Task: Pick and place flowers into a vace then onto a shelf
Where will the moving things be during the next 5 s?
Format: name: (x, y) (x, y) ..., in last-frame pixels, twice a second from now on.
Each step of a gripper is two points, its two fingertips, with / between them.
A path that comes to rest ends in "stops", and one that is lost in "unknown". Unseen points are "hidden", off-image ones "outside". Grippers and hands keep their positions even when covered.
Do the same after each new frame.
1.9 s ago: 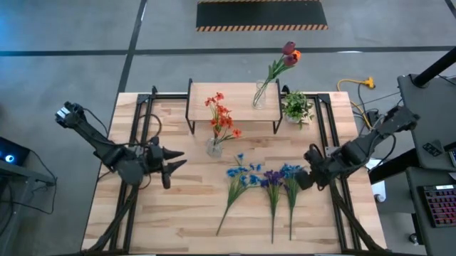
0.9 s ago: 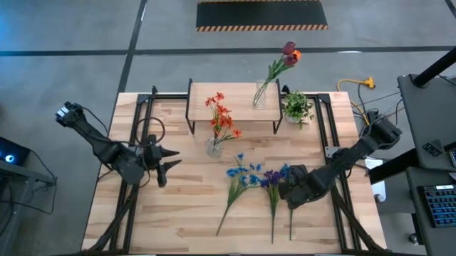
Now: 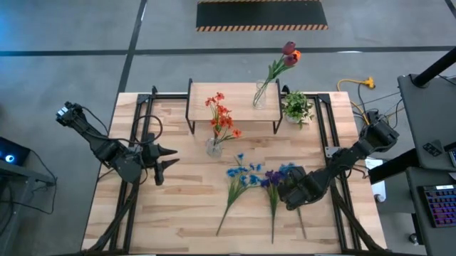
dense light blue flower bunch: (292, 188) (293, 185) (300, 171) (290, 150) (266, 143) (241, 145) (219, 144) (209, 136) (202, 129) stops
robot's left gripper: (177, 153)/(179, 159) (177, 151)/(179, 157) (176, 146)/(178, 152) (176, 142)/(179, 148) (178, 143)/(181, 149) (180, 146)/(183, 152) (180, 146)/(183, 152) (177, 144)/(180, 150) stops
robot's right gripper: (295, 191)/(296, 190) (293, 187)/(293, 187) (314, 170)/(314, 170) (295, 153)/(295, 153) (276, 145)/(276, 145) (248, 143)/(248, 143) (219, 141)/(219, 141) (207, 138)/(207, 138) (208, 128)/(208, 128) stops

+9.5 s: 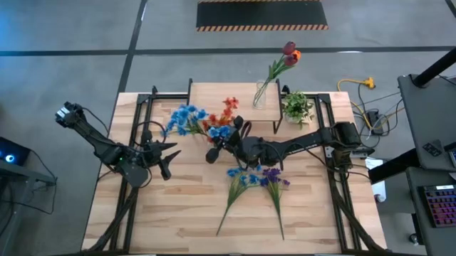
dense light blue flower bunch: (197, 127) (200, 129) (203, 132) (204, 135) stops
robot's right gripper: (206, 126)/(206, 126) (209, 129)/(209, 129) (213, 134)/(213, 134) (213, 136)/(213, 135) (210, 138)/(215, 133) (226, 147)/(233, 136) (255, 162)/(263, 150) (269, 186)/(278, 178) (271, 191)/(282, 187) (270, 191)/(280, 187) (269, 193)/(279, 189)

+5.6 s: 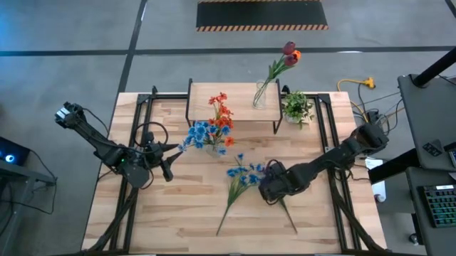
purple flower bunch: (276, 189) (281, 173) (285, 151) (273, 129) (254, 133) (225, 149) (210, 156) (205, 150) (204, 143) (206, 138) (208, 137)
robot's right gripper: (274, 187)/(276, 186) (280, 172)/(280, 172) (284, 149)/(284, 149) (274, 130)/(274, 130) (254, 137)/(254, 137) (224, 151)/(224, 151) (206, 159)/(206, 159) (203, 149)/(203, 149) (205, 142)/(205, 142) (206, 137)/(206, 137) (208, 137)/(208, 137)

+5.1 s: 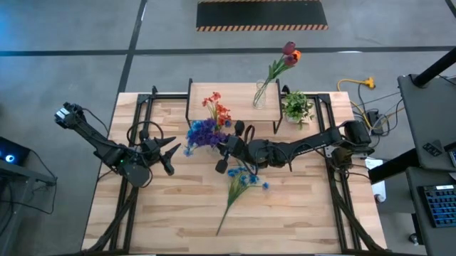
purple flower bunch: (208, 137) (212, 137) (211, 137) (210, 138) (211, 140) (213, 142) (215, 145) (217, 145) (219, 145) stops
robot's left gripper: (176, 138)/(180, 143) (176, 138)/(180, 143) (176, 138)/(180, 143) (176, 138)/(180, 143) (176, 137)/(180, 143) (176, 137)/(180, 143) (179, 142)/(182, 147) (198, 177)/(200, 182) (214, 192)/(217, 196) (227, 188)/(230, 192) (220, 185)/(223, 190)
robot's right gripper: (209, 137)/(209, 137) (213, 140)/(213, 140) (211, 137)/(213, 135) (208, 142)/(213, 134) (212, 146)/(219, 133) (219, 153)/(226, 138) (236, 163)/(241, 148) (258, 171)/(263, 157) (273, 170)/(278, 159) (276, 169)/(280, 157) (281, 166)/(284, 154)

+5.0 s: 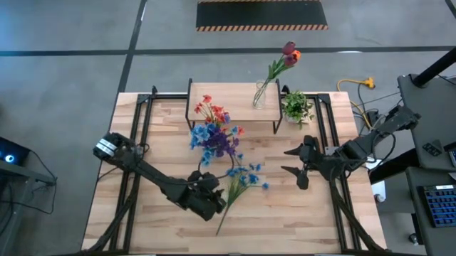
sparse blue cornflower sprig: (238, 187) (238, 187) (238, 187) (238, 187) (238, 187) (239, 187) (244, 190) (248, 191) stops
robot's left gripper: (220, 185)/(223, 190) (215, 191)/(218, 195) (223, 203)/(224, 204) (232, 198)/(233, 199) (238, 191)/(241, 198) (236, 186)/(240, 194) (239, 191)/(243, 198) (255, 182)/(259, 189) (238, 182)/(242, 189) stops

